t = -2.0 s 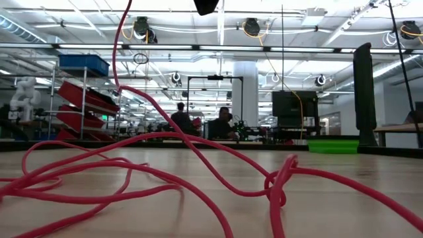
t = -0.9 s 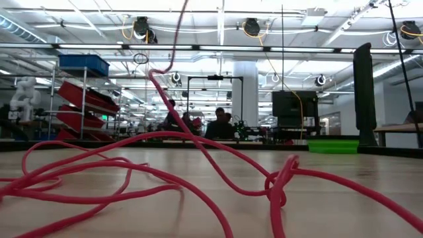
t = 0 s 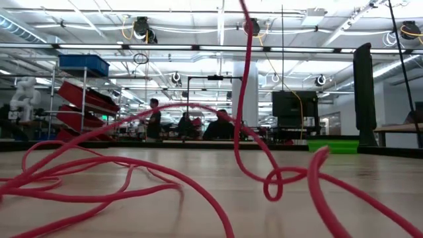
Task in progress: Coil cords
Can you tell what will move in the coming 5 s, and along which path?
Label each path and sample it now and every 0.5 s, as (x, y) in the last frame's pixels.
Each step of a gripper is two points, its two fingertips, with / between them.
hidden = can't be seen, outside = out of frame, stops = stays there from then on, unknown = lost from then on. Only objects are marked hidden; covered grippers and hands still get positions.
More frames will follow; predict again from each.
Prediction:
red cord: (182, 168) (175, 165) (169, 163) (164, 166) (160, 167) (167, 166) (174, 164) (178, 163) (169, 163) (159, 163) (160, 162)

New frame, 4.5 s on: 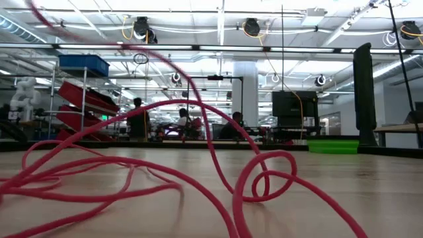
red cord: (159, 163) (160, 162) (161, 162) (161, 162) (161, 162) (162, 162) (162, 162) (155, 159) (136, 150) (134, 146) (142, 145)

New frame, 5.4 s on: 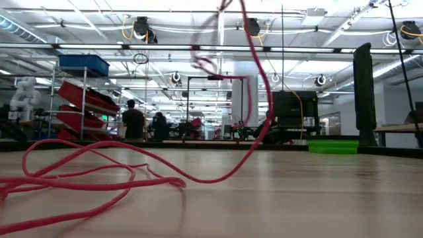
red cord: (149, 144) (150, 144) (152, 144) (150, 144) (152, 144) (150, 143) (145, 143) (151, 149) (152, 141) (111, 136) (100, 132)

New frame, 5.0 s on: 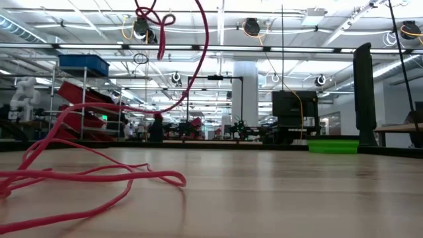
red cord: (100, 132) (104, 132) (111, 133) (113, 135) (121, 138) (127, 146) (119, 151) (106, 149) (91, 152) (70, 162) (60, 166)
black gripper: outside outside outside outside outside (245, 40)/(258, 33) (220, 67)/(229, 62) (195, 66)/(202, 62) (151, 45)/(158, 40) (66, 58)/(75, 54) (13, 56)/(24, 52)

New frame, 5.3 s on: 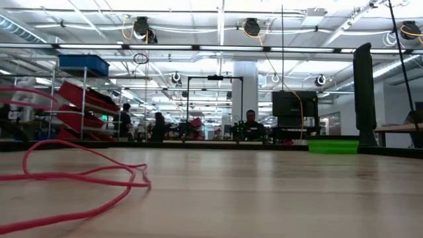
red cord: (59, 169) (60, 170) (60, 171) (63, 175) (91, 175) (126, 160) (135, 159) stops

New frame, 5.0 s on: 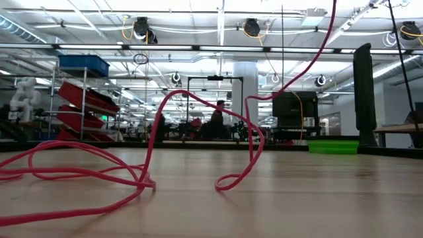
red cord: (137, 159) (138, 159) (138, 159) (138, 159) (138, 159) (135, 159) (133, 159) (133, 159) (133, 157) (139, 155) (142, 146)

